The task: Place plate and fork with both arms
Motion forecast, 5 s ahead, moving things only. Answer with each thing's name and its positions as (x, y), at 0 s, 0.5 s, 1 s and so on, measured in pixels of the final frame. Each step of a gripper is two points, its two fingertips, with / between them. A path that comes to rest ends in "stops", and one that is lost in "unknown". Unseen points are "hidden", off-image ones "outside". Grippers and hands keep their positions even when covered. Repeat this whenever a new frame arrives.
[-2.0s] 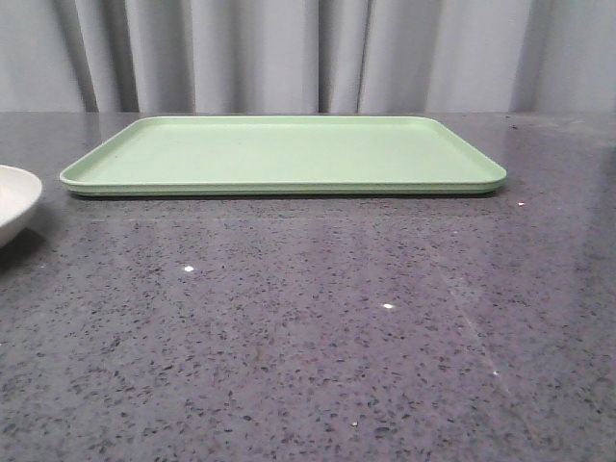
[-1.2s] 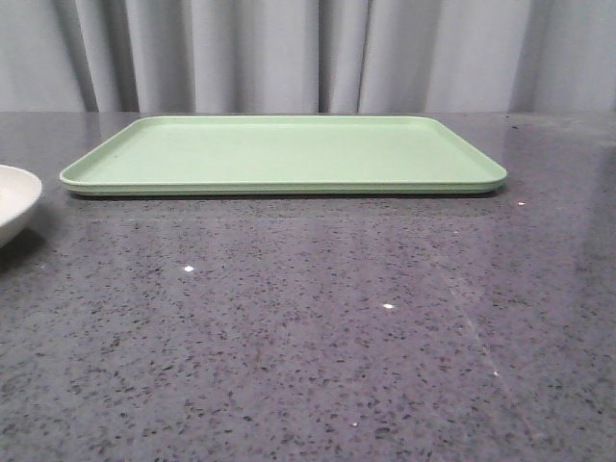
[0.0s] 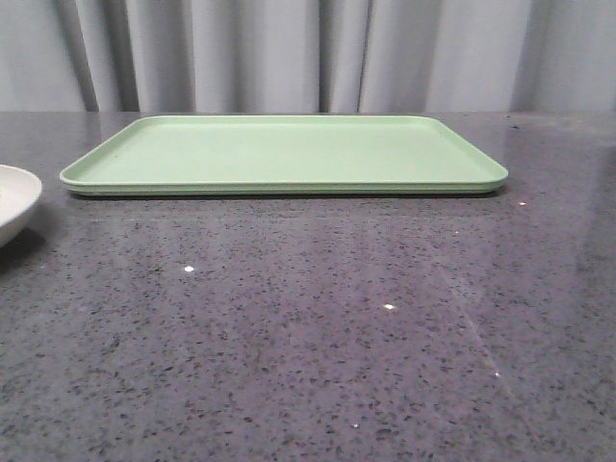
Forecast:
pale pink plate: (15, 202) (15, 202) (15, 202) (15, 202) (13, 199) (10, 196) (19, 200) (40, 202) (81, 73) (232, 77) (311, 111)
yellow fork: hidden hidden hidden hidden hidden hidden hidden (12, 178) (87, 82) (269, 80) (338, 114)
light blue spoon: hidden hidden hidden hidden hidden hidden hidden hidden (38, 73) (231, 75) (303, 110)
robot's left gripper: outside outside outside outside outside outside outside outside outside (132, 61)/(134, 60) (211, 94)/(214, 93)

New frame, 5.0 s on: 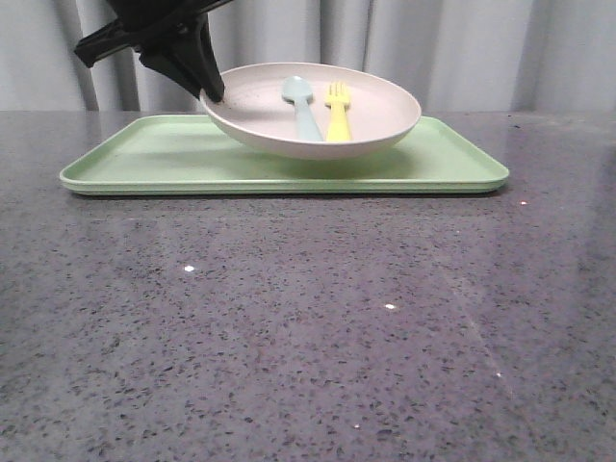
pale pink plate: (311, 111) (300, 124) (302, 142) stops
yellow fork: (338, 114) (327, 128) (328, 140) stops
light blue spoon: (303, 110) (294, 124) (292, 139) stops
robot's left gripper: (211, 94)/(214, 93) (203, 108)/(206, 107) (201, 125)/(211, 121) (167, 95)/(197, 86) (72, 36)/(108, 29) outside outside outside stops
robot's right gripper: outside outside outside outside outside outside (392, 10)/(438, 18) (331, 88)/(374, 92) (326, 136)/(367, 138) (324, 144)/(365, 146) (324, 144)/(365, 146)

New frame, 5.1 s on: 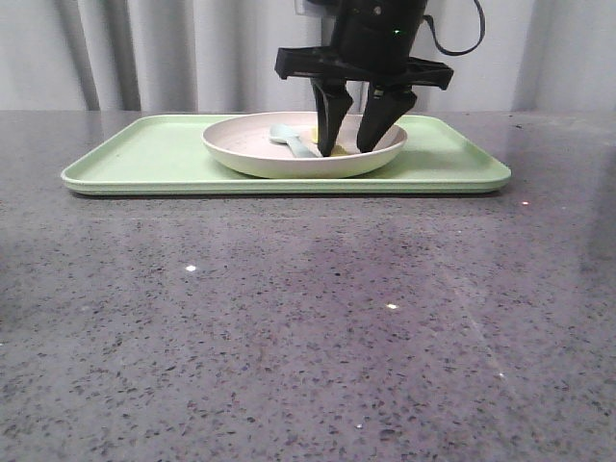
yellow fork: (330, 142) (334, 140) (340, 129) (379, 92) (436, 89) (443, 114) (430, 133) (418, 152) (413, 160) stops
robot's right gripper: (327, 145)/(362, 147) (339, 145)/(351, 146) (341, 146)/(349, 147) (380, 86)/(388, 87) (449, 82)/(457, 83) (437, 125)/(446, 127) (429, 144)/(440, 147) (424, 143)/(444, 148) (423, 133)/(448, 140) (444, 21)/(471, 30) outside

